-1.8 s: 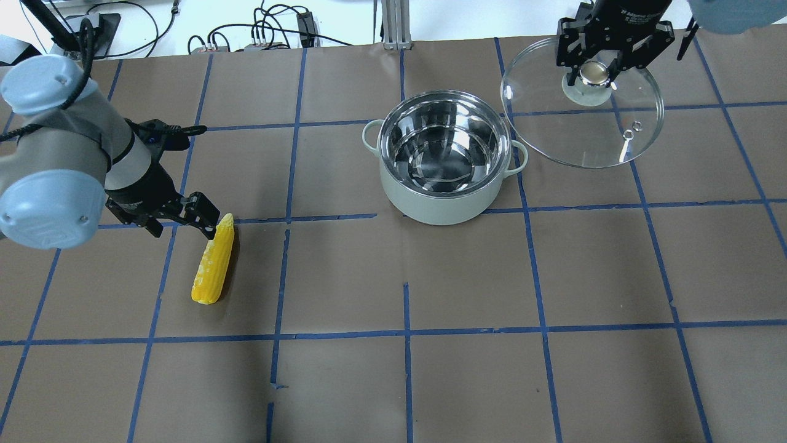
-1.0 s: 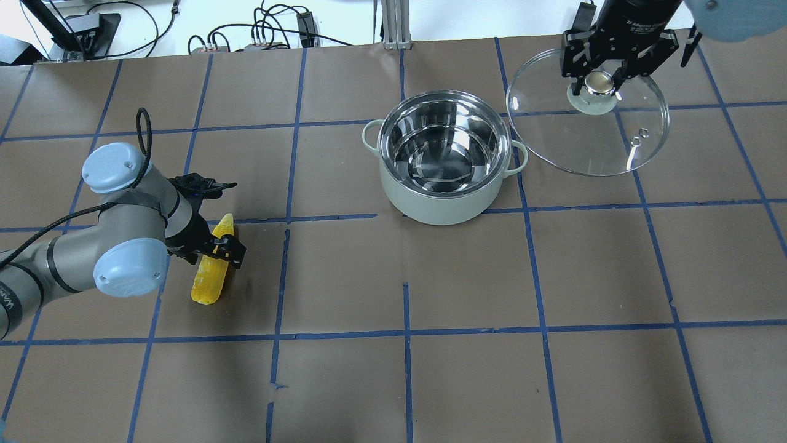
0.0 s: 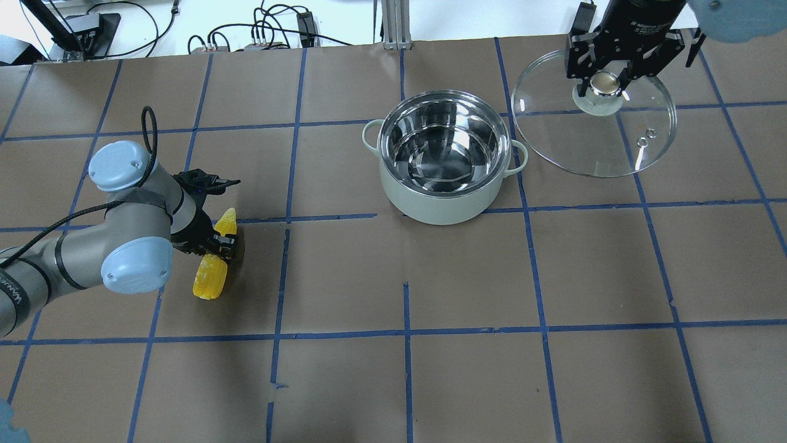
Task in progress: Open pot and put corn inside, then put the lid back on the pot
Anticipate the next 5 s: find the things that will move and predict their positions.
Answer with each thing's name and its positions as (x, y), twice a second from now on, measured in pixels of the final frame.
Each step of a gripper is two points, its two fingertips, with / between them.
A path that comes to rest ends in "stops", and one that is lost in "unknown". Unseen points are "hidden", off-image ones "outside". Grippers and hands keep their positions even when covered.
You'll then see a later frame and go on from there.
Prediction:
yellow corn cob: (215, 255) (241, 222) (309, 180) (382, 137) (423, 129) (431, 143) (433, 154) (437, 156) (441, 158) stops
glass pot lid: (594, 113) (593, 114) (598, 114) (603, 114) (612, 114) (616, 114) (594, 115) (550, 117) (507, 119) (474, 124) (452, 133)
robot's left gripper: (212, 257)/(229, 259) (234, 228)/(250, 229) (290, 164)/(307, 163) (379, 126)/(393, 125) (422, 122)/(434, 120) (422, 133)/(443, 131) (407, 130)/(453, 127) (364, 108)/(413, 108) (287, 105)/(339, 105) (214, 142)/(271, 143) (183, 141)/(244, 144)
robot's right gripper: (579, 95)/(612, 95) (578, 96)/(611, 96) (579, 95)/(612, 96) (584, 95)/(617, 95) (600, 96)/(633, 97) (601, 97)/(634, 98) (600, 96)/(633, 97) (569, 87)/(603, 87) (495, 97)/(527, 96) (451, 105)/(480, 103) (437, 114)/(464, 112)

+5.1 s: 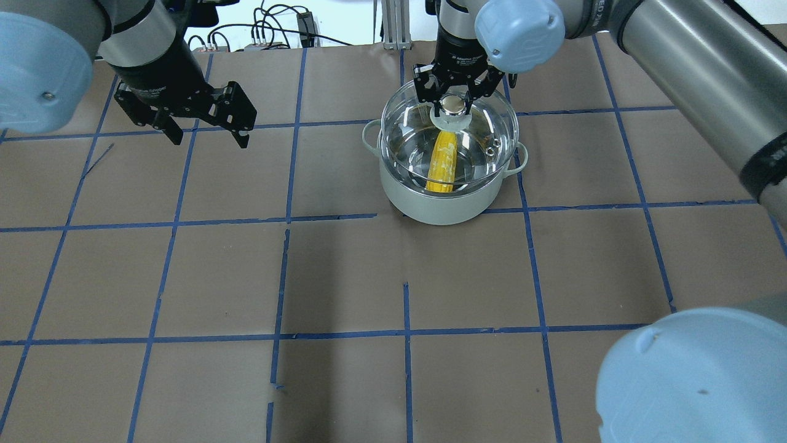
robot's left gripper: (183, 140)/(244, 143) (178, 124)/(240, 126) (164, 124)/(227, 126) stops

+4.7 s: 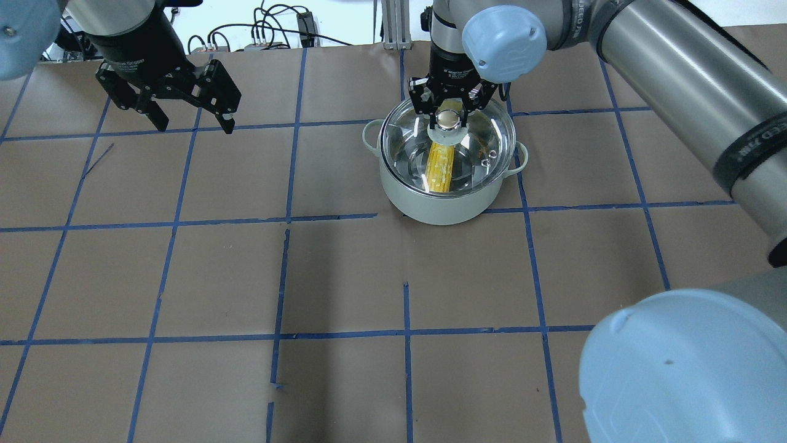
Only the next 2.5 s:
robot's right gripper: (433, 126)/(460, 125) (419, 95)/(469, 92) (456, 63)/(510, 60) (544, 59)/(603, 58) (562, 96)/(621, 96) (555, 101)/(615, 101)

